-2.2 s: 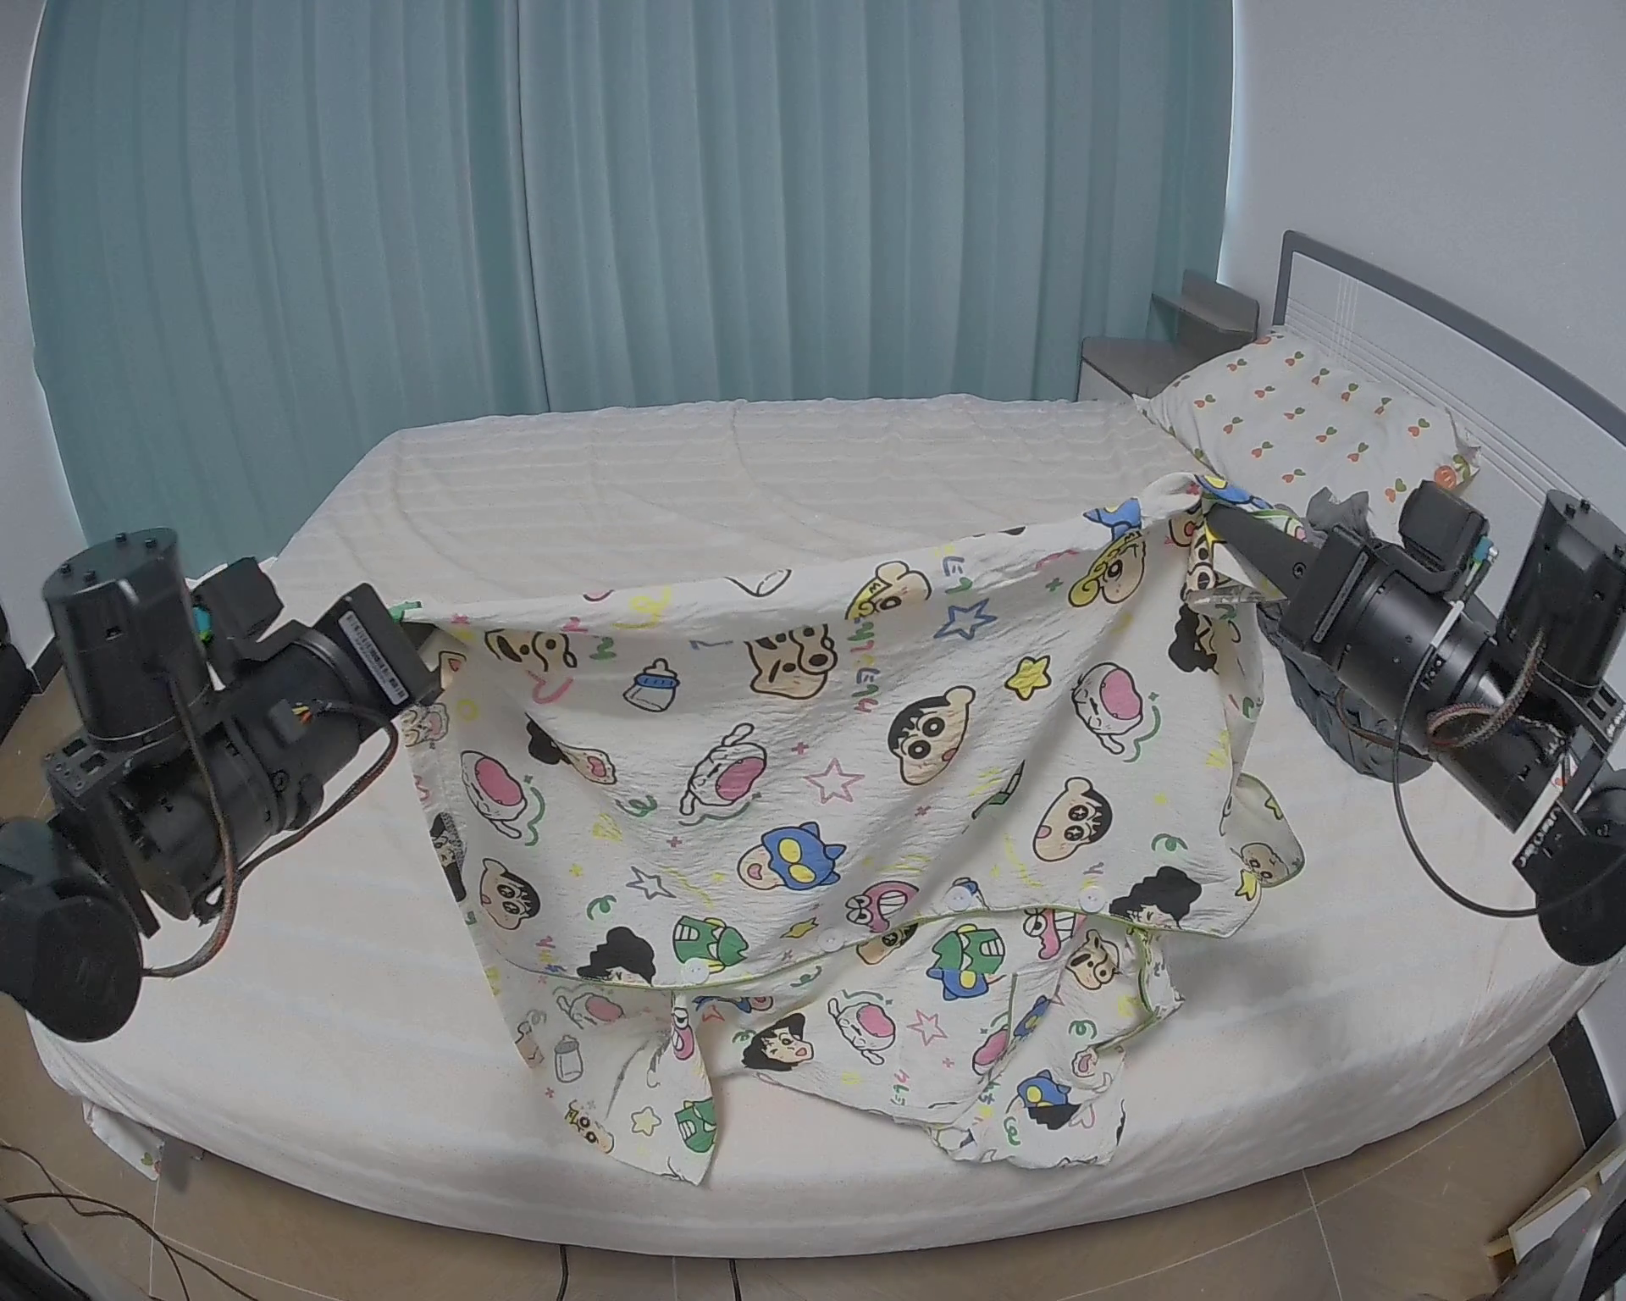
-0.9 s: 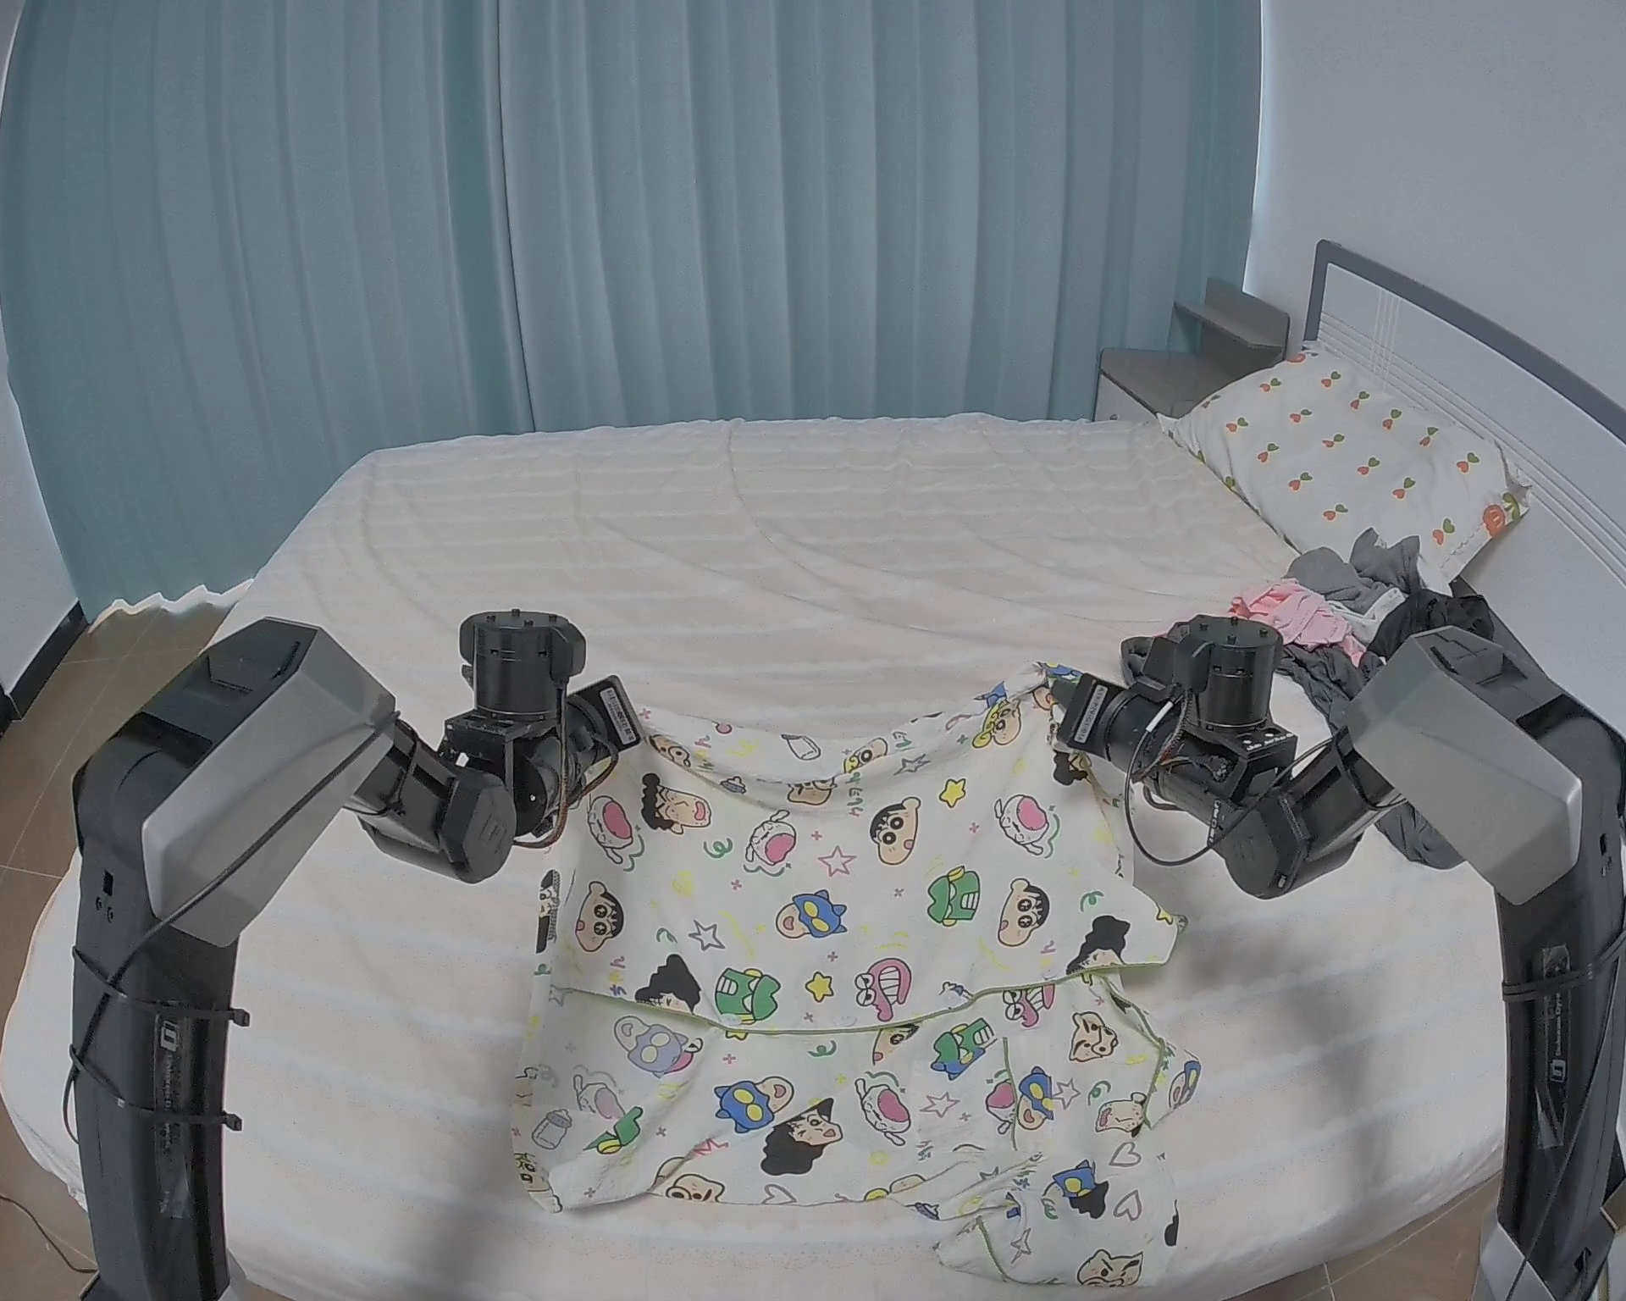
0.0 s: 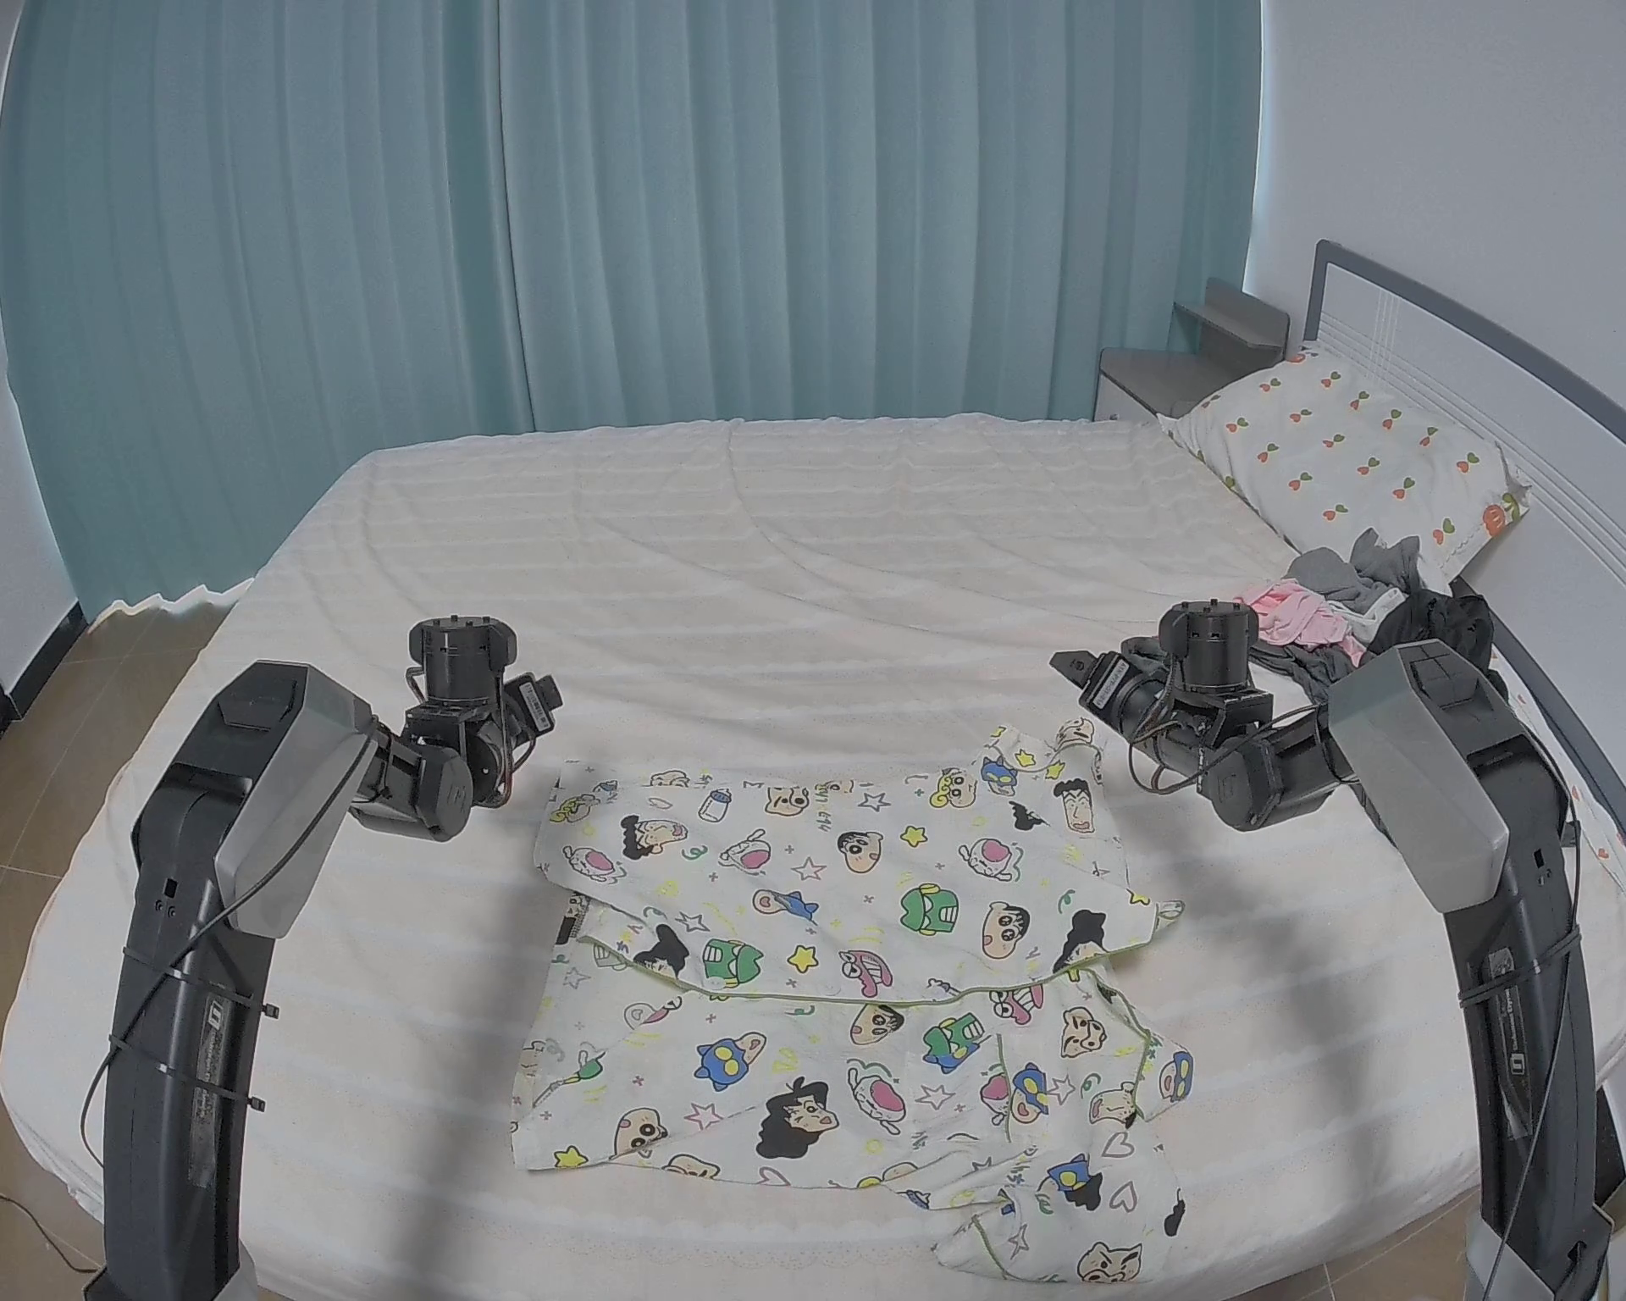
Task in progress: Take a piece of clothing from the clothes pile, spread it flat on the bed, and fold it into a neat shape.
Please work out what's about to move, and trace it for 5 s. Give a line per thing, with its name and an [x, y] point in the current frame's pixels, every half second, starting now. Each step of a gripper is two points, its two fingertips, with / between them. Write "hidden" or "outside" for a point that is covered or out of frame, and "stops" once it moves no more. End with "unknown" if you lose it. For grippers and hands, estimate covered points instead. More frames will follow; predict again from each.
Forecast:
robot's left gripper: [452, 736]/[537, 698] [436, 785]/[519, 736] [437, 932]/[512, 858] [437, 986]/[489, 893] [437, 996]/[486, 900] [435, 1000]/[486, 905] [434, 1002]/[484, 907] [435, 1004]/[485, 909] [437, 1014]/[487, 920] stops
robot's right gripper: [1065, 665]/[1136, 720] [1155, 786]/[1230, 827] [1220, 892]/[1299, 893] [1175, 945]/[1234, 896] [1117, 946]/[1160, 905] [1132, 895]/[1135, 892] [1061, 820]/[1065, 817] [943, 863]/[999, 821] [915, 856]/[1017, 831] [988, 861]/[1091, 876] [1095, 873]/[1192, 898]

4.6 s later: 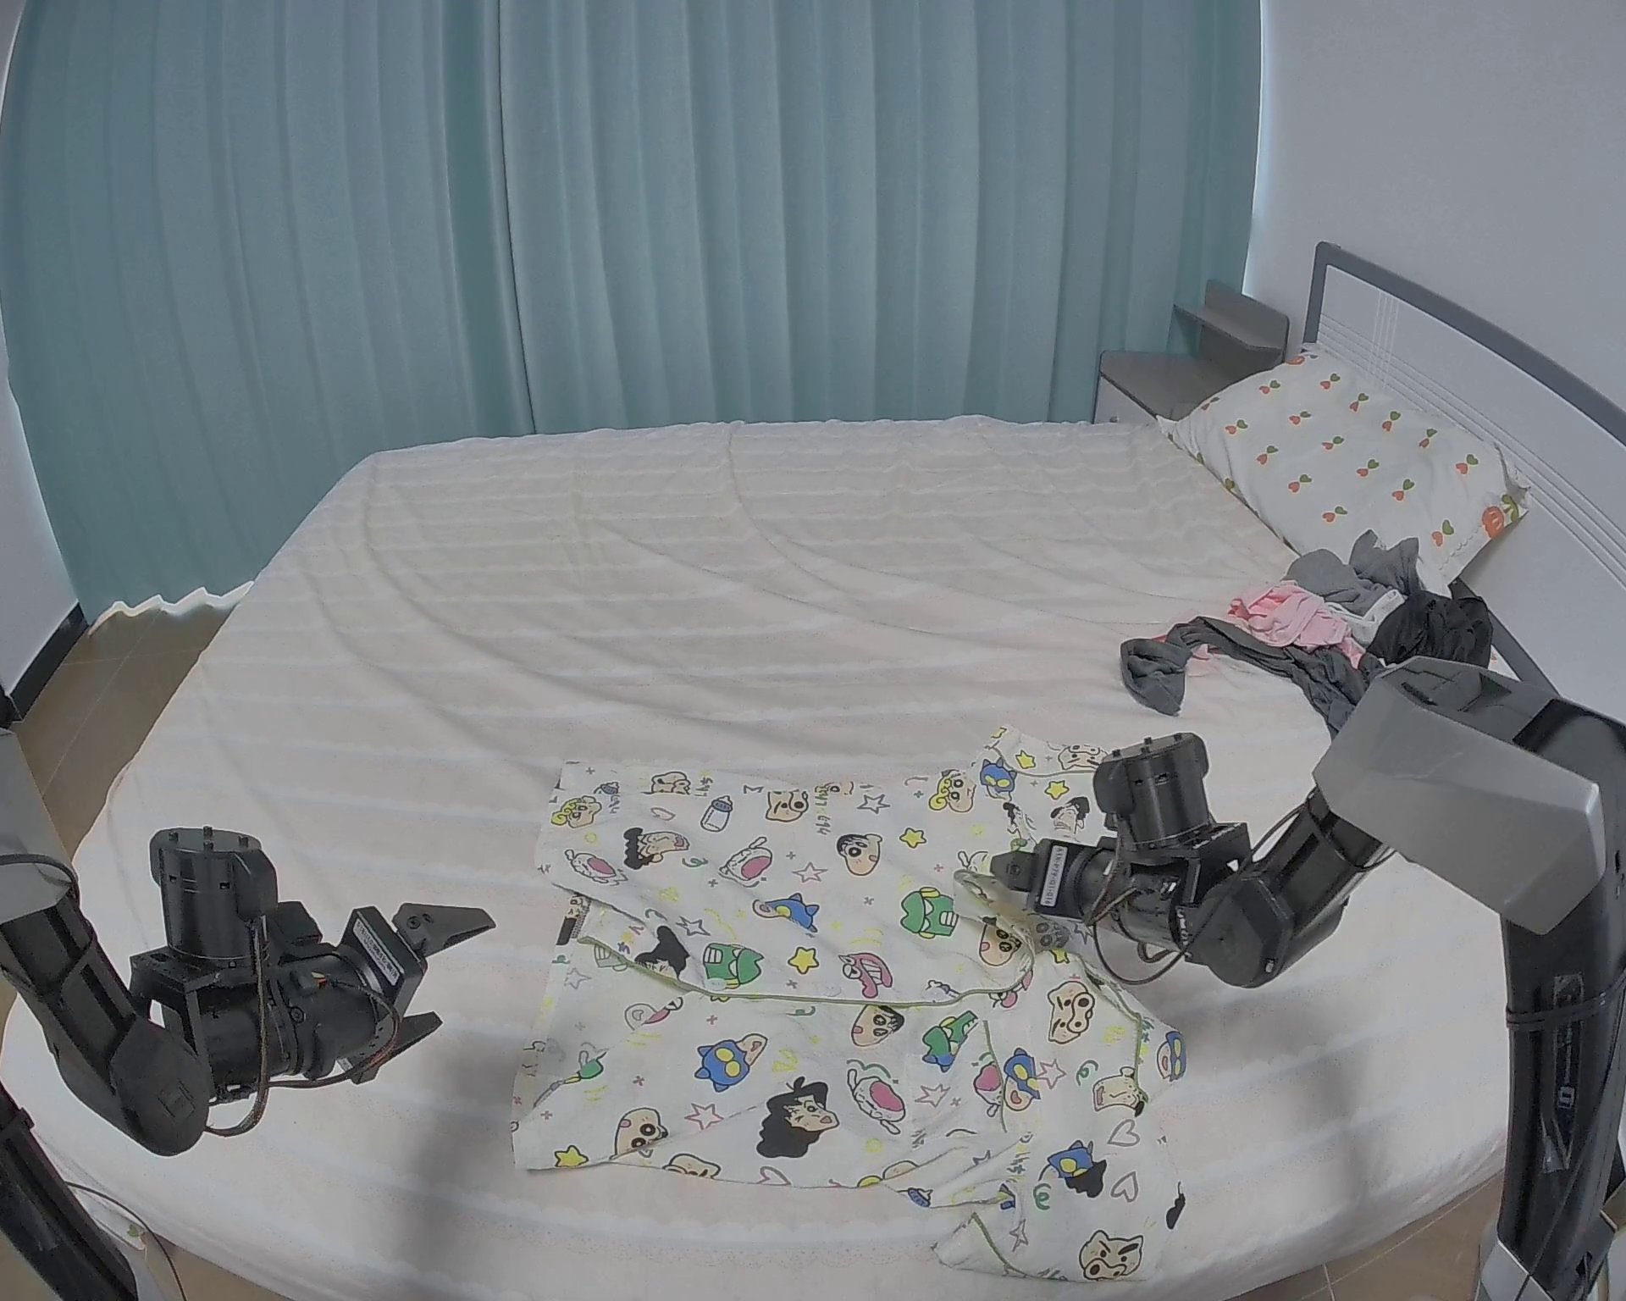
robot's right gripper: [1016, 854]/[1116, 875] [1102, 880]/[1198, 904] [1146, 906]/[1242, 921] [1169, 898]/[1264, 912] [1112, 972]/[1210, 963] [1036, 1057]/[1141, 1029] [1108, 1009]/[1207, 1011] [1127, 977]/[1218, 987] [1049, 980]/[1150, 974] [1029, 992]/[1126, 989] [1073, 989]/[1078, 989]

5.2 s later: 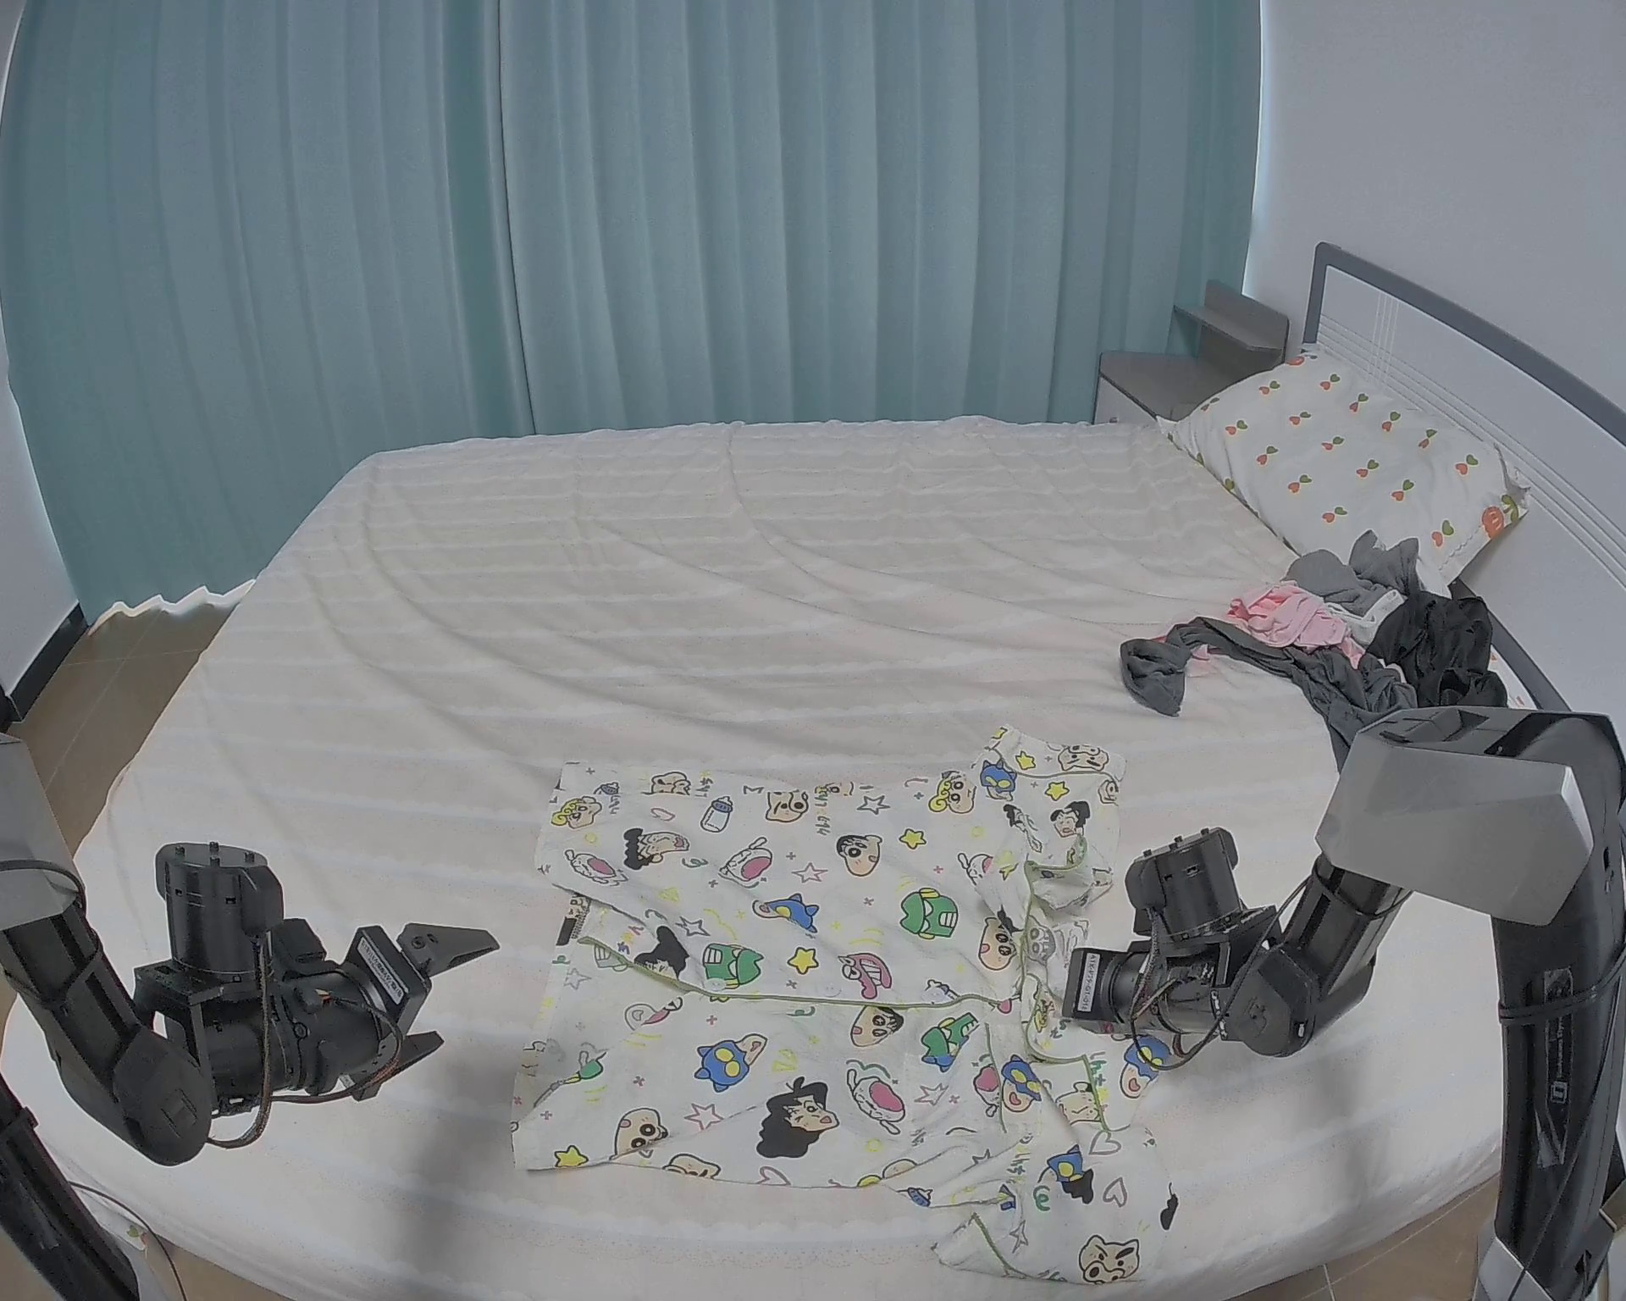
white cartoon-print shirt: [861, 986] [883, 982] [896, 981] [899, 981] [906, 979] [918, 976] [930, 974] stops
robot's left gripper: [438, 1038]/[491, 947] [445, 1046]/[499, 957] [449, 1052]/[504, 963] [456, 1058]/[512, 970] [456, 1058]/[513, 971] [456, 1058]/[513, 971] [457, 1059]/[514, 972] [474, 1066]/[536, 982] [490, 1061]/[565, 988] [518, 1064]/[603, 1001] [553, 1069]/[654, 1027]
robot's right gripper: [1081, 985]/[1086, 985] [1173, 951]/[1178, 952] [1237, 930]/[1241, 931] [1219, 906]/[1300, 938] [1188, 882]/[1262, 920] [1217, 893]/[1226, 898] [1288, 871]/[1291, 873] [1273, 848]/[1335, 885] [1200, 872]/[1289, 913] [1117, 855]/[1199, 908] [1117, 899]/[1198, 945]

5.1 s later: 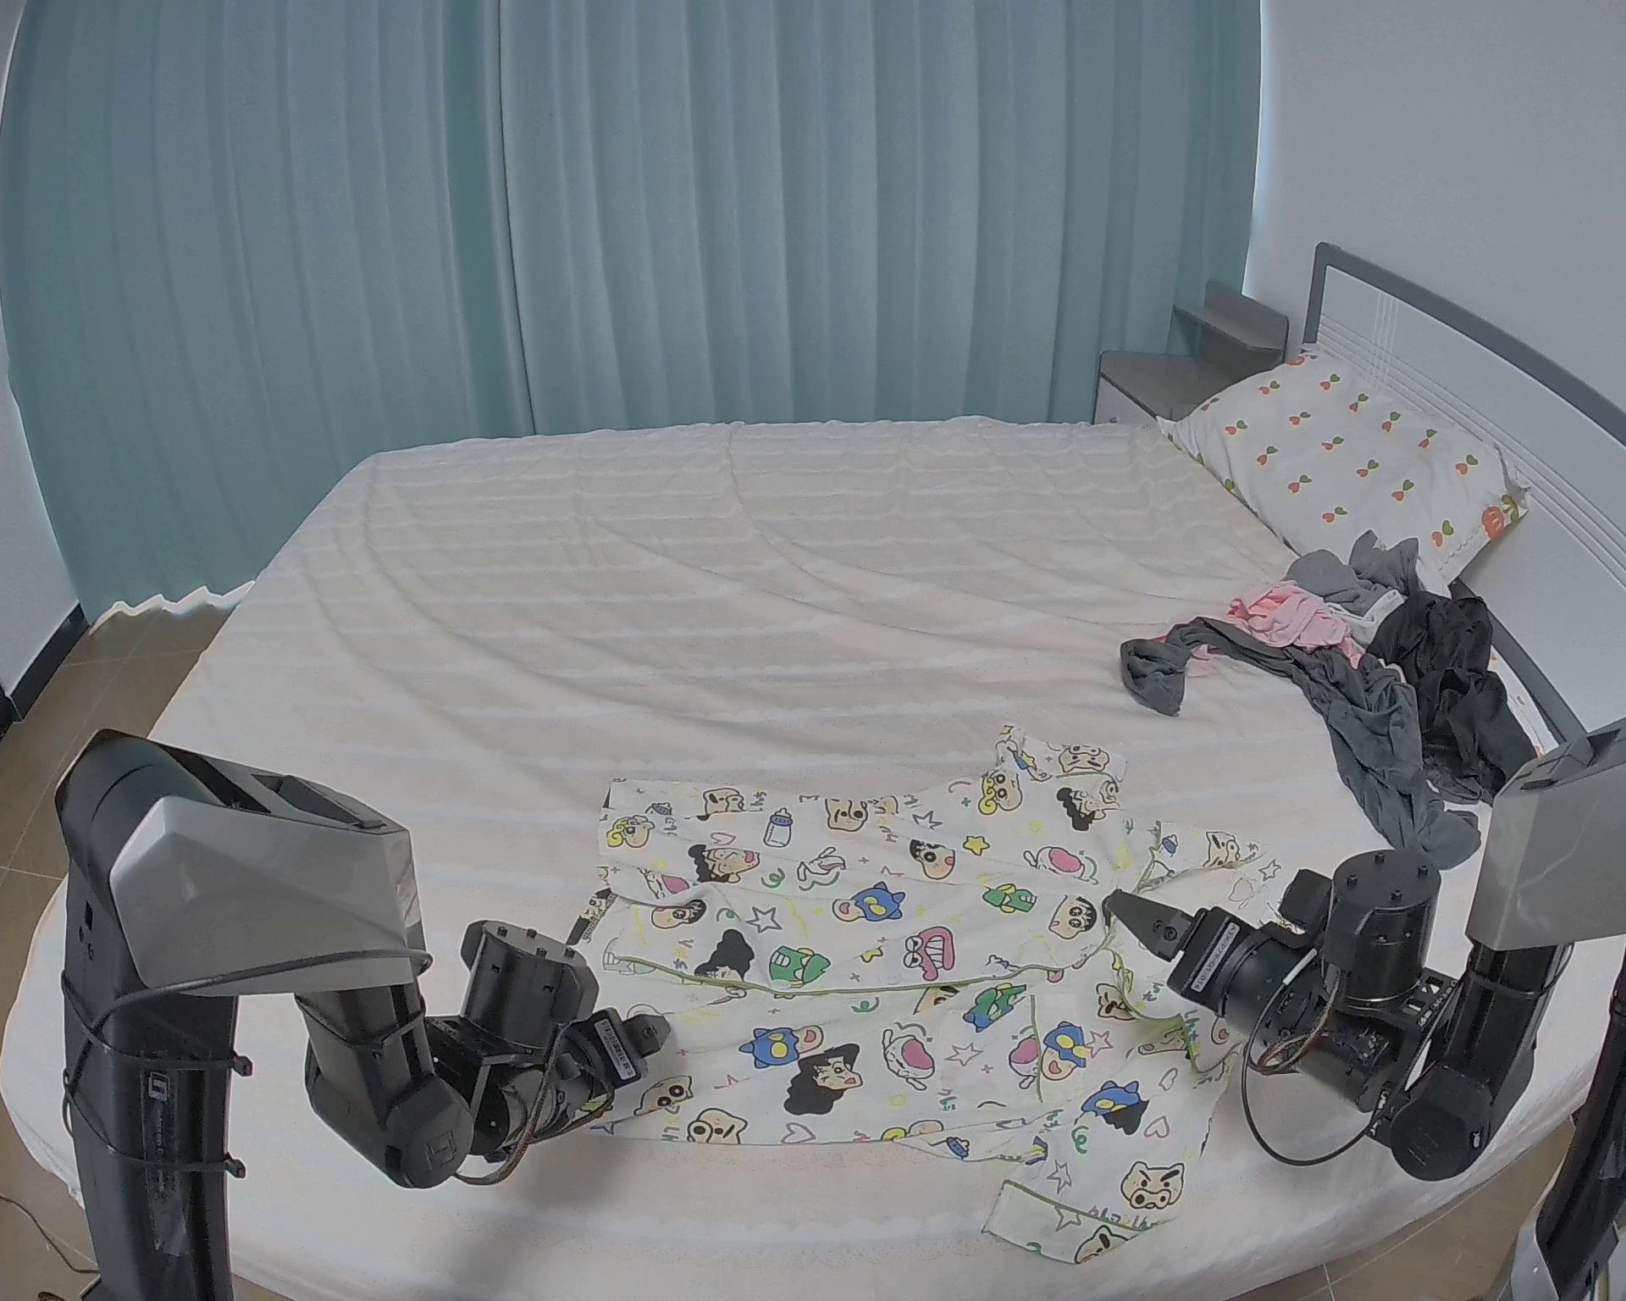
white cartoon-print shirt: [932, 976] [932, 972] [932, 969] [929, 971] [927, 973] [927, 965] [925, 922] [922, 902] stops
robot's left gripper: [562, 1067]/[656, 1028] [588, 991]/[592, 988] [581, 911]/[585, 908] [568, 906]/[572, 904] [500, 906]/[583, 855] [513, 1013]/[594, 951] [523, 1064]/[610, 1009] [515, 1046]/[604, 996] [533, 1007]/[628, 960] [571, 976]/[575, 973] [549, 951]/[553, 948]
robot's right gripper: [1120, 900]/[1202, 945] [1127, 900]/[1209, 944] [1128, 899]/[1211, 942] [1129, 903]/[1212, 944] [1132, 926]/[1218, 962] [1136, 991]/[1225, 1019] [1109, 1068]/[1204, 1087] [1099, 1080]/[1196, 1096] [1097, 1081]/[1194, 1096] [1081, 1116]/[1180, 1129] [1045, 1101]/[1141, 1115]

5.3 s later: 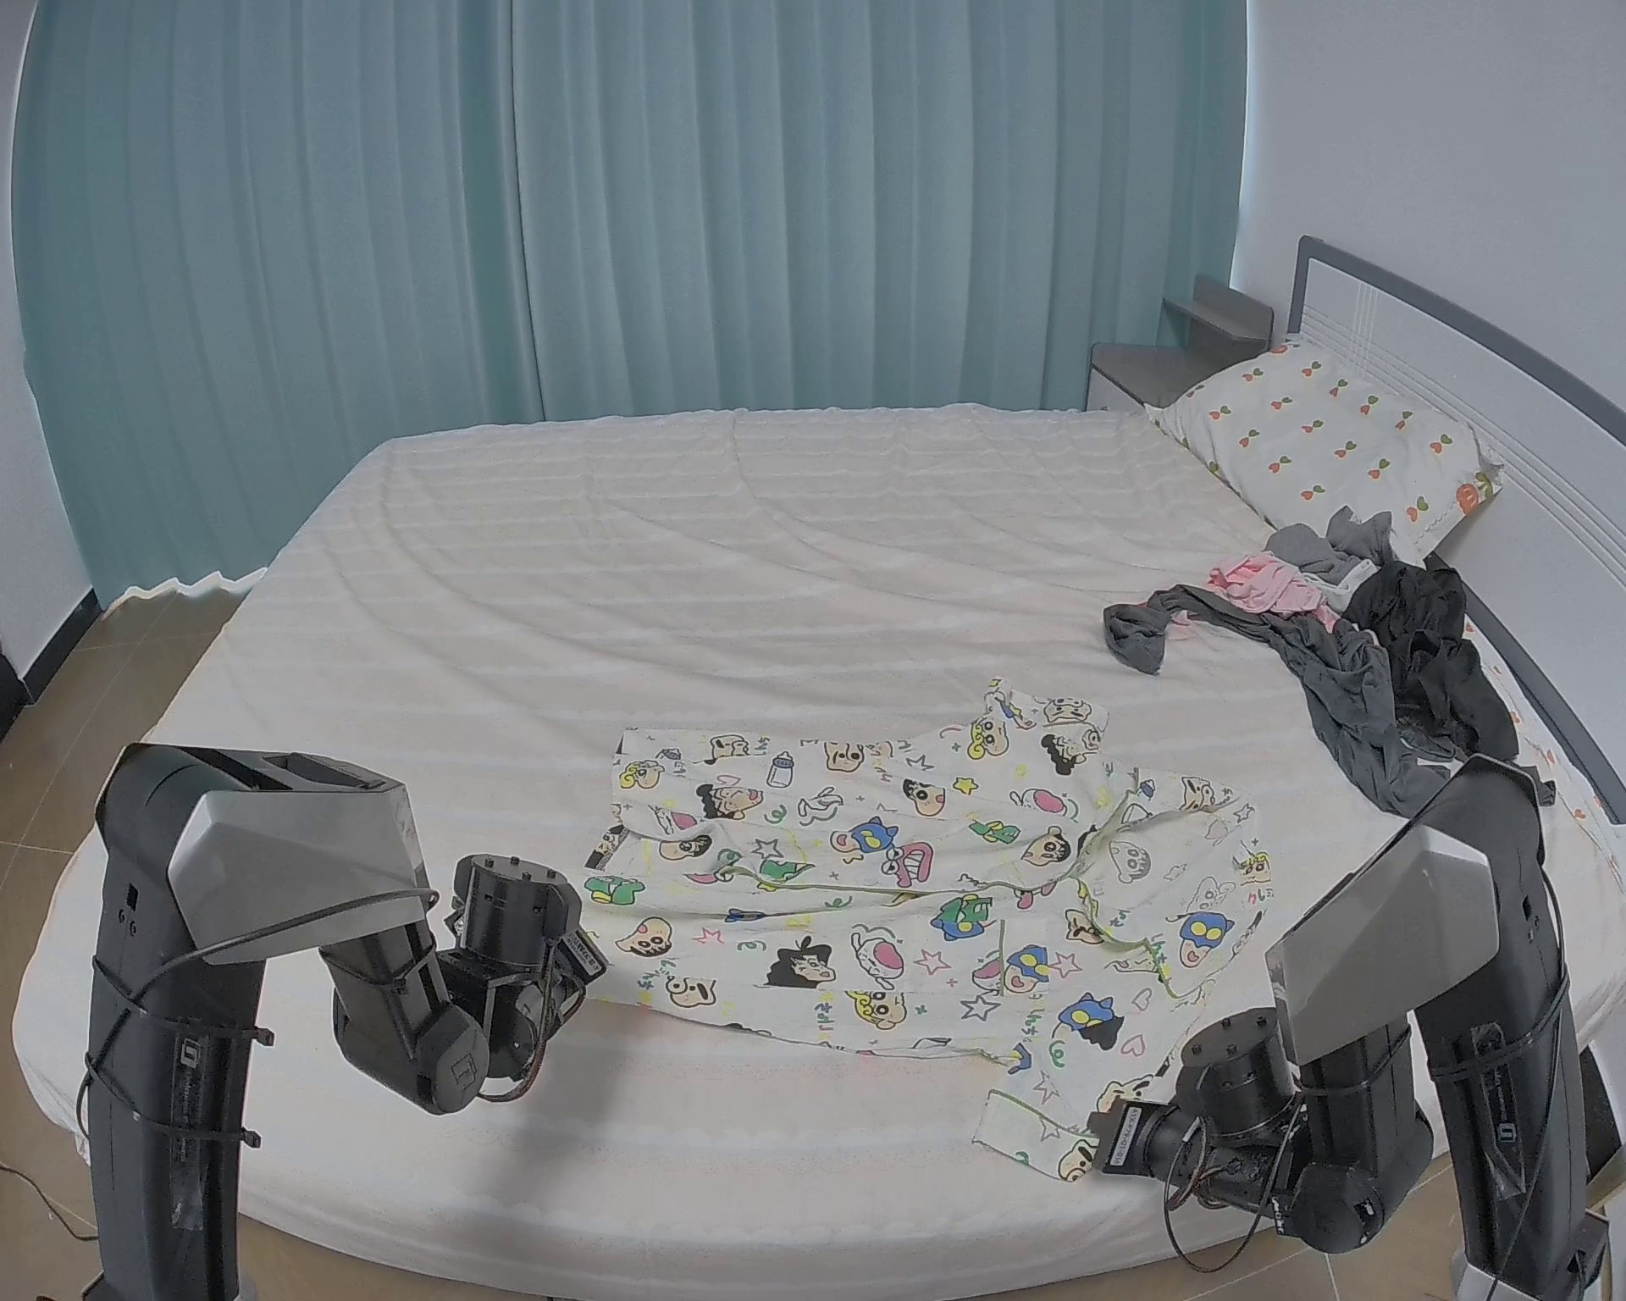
white cartoon-print shirt: [922, 900] [923, 902] [924, 904] [923, 914] [915, 935] [905, 956] [897, 973] [894, 973] [892, 980] [892, 1012] [892, 1044]
robot's left gripper: [547, 953]/[551, 950] [534, 963]/[539, 961] [521, 980]/[525, 977] [508, 1009]/[513, 1007] [506, 1073]/[511, 1072] [504, 1116]/[509, 1115] [481, 1149]/[530, 1141] [465, 1105]/[573, 1067] [509, 1026]/[589, 948] [519, 998]/[600, 923] [537, 947]/[634, 926]
robot's right gripper: [1101, 1114]/[1114, 1115] [1132, 1090]/[1138, 1090] [1175, 1064]/[1180, 1064] [1194, 1101]/[1200, 1101] [1210, 1148]/[1215, 1147] [1216, 1182]/[1222, 1180] [1207, 1208]/[1233, 1201] [1147, 1095]/[1256, 1081] [1129, 959]/[1227, 983] [1126, 977]/[1228, 997] [1120, 992]/[1222, 1009]

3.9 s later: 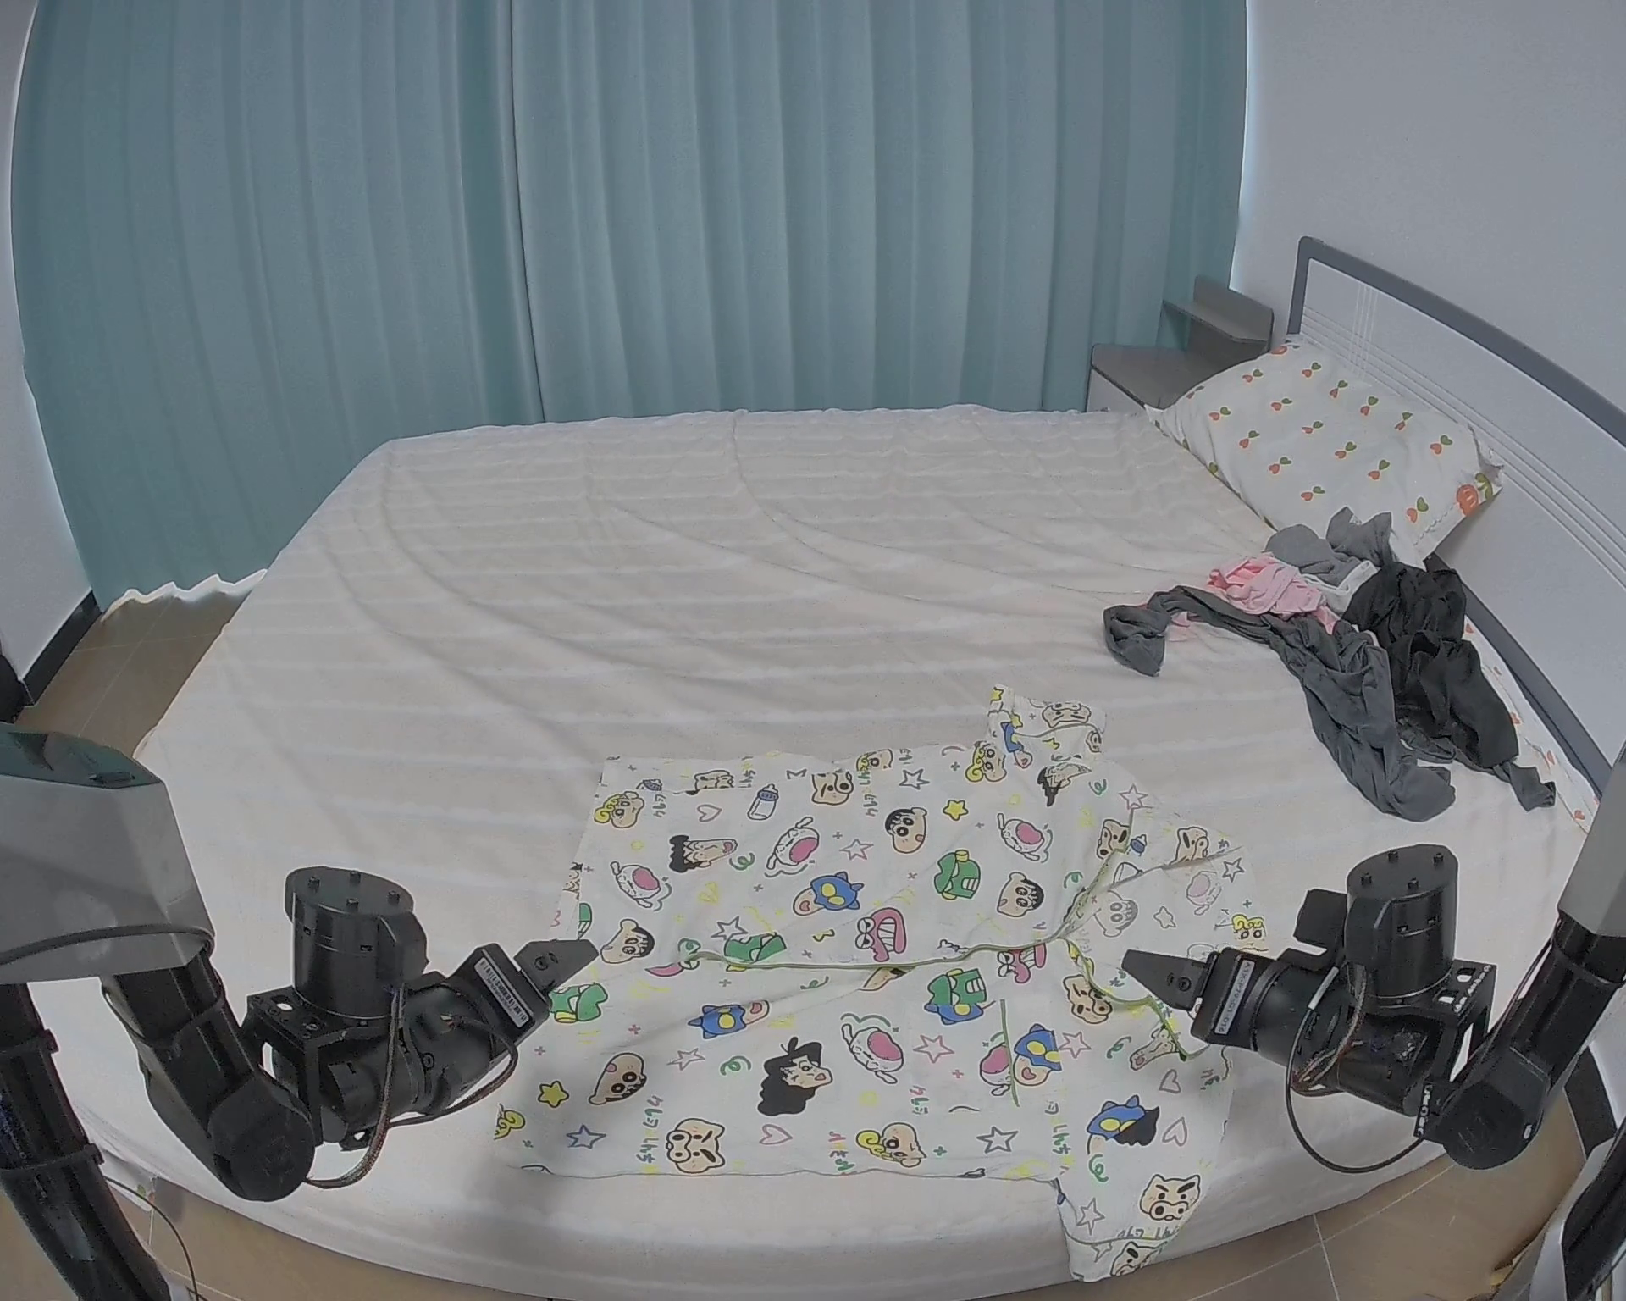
white cartoon-print shirt: [892, 973] [892, 1005] [892, 1038] [892, 1070] stops
robot's left gripper: [509, 1029]/[590, 952] [513, 1020]/[593, 943] [533, 932]/[631, 907] [552, 946]/[646, 925] [555, 920]/[653, 900] [562, 948]/[660, 933] [585, 953]/[643, 944] [595, 927]/[599, 926] [575, 878]/[579, 877] [552, 847]/[556, 845] [511, 832]/[585, 813]
robot's right gripper: [1131, 953]/[1229, 978] [1130, 973]/[1231, 994] [1120, 988]/[1223, 1006] [1116, 1005]/[1219, 1020] stops

